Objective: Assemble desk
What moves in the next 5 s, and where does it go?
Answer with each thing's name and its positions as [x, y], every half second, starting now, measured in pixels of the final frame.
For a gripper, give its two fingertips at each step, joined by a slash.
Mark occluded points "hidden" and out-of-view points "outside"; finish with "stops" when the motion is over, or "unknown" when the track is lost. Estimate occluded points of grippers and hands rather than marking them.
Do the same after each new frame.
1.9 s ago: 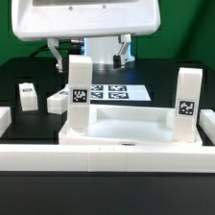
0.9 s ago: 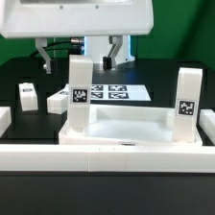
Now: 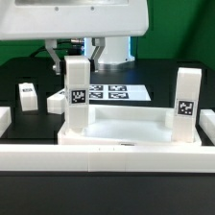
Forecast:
white desk leg: [77, 95] [81, 95] [87, 96] [92, 97] [96, 97] [98, 98] stops
white desk top: [130, 128] [139, 128] [146, 127] [150, 127] [148, 128] stops
white desk leg: [186, 105] [195, 105] [204, 104] [209, 102] stops
gripper: [66, 73]/[87, 72] [67, 73]/[88, 72] [80, 74]/[98, 73] [89, 75]/[101, 75] [96, 75]/[104, 76] [88, 76]/[117, 77] [80, 77]/[122, 76] [78, 78]/[124, 76] [79, 79]/[118, 76] [89, 78]/[109, 77] [88, 79]/[109, 78]

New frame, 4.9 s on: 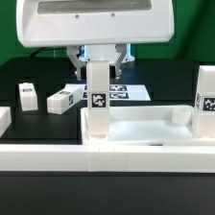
gripper: [88, 79]/[109, 78] [90, 78]/[108, 79] [94, 78]/[106, 80] [87, 78]/[115, 81] [78, 81]/[123, 81] [77, 84]/[123, 82] [84, 85]/[119, 82] [92, 84]/[111, 83] [89, 84]/[110, 83] [87, 84]/[106, 85] [91, 83]/[104, 86]

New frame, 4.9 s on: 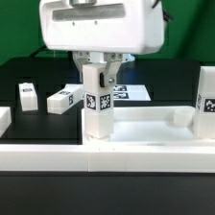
gripper: [91, 83]/[105, 86] [92, 83]/[103, 86] [83, 82]/[120, 86] [77, 83]/[123, 84] [80, 85]/[126, 83] [85, 86]/[116, 82] [92, 85]/[110, 83] [90, 84]/[111, 84] [90, 84]/[109, 86] [94, 84]/[107, 87] [90, 83]/[112, 89]

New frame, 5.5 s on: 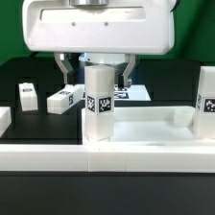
gripper: [76, 84]/[119, 87] [76, 86]/[123, 85] [77, 88]/[120, 84] [90, 86]/[109, 85] [89, 86]/[110, 86] [91, 86]/[109, 87] [93, 85]/[105, 88] [88, 84]/[110, 89] [79, 85]/[121, 88] [76, 89]/[122, 88] [76, 90]/[120, 87]

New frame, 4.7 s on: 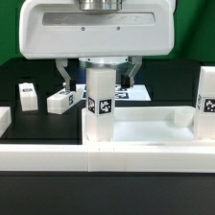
white desk leg: [100, 104] [100, 104] [98, 105] [95, 105] [97, 104] [99, 105] [100, 105] stops
gripper: [76, 90]/[122, 88] [85, 90]/[112, 88] [88, 89]/[108, 88] [85, 89]/[105, 89] [89, 88]/[106, 90] [96, 87]/[106, 91] [90, 86]/[114, 93] [83, 90]/[124, 94] [79, 92]/[126, 91] [79, 93]/[123, 89] [91, 92]/[111, 91]

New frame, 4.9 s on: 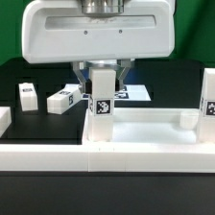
white desk leg: [101, 105] [100, 105] [97, 104] stops
gripper: [91, 92]/[111, 91] [90, 92]/[111, 91] [88, 90]/[108, 92] [86, 90]/[107, 92] [90, 70]/[128, 73] [115, 68]/[151, 73] [121, 69]/[153, 74] [124, 72]/[154, 77] [131, 76]/[147, 84] [140, 77]/[146, 86] [135, 89]/[140, 101]

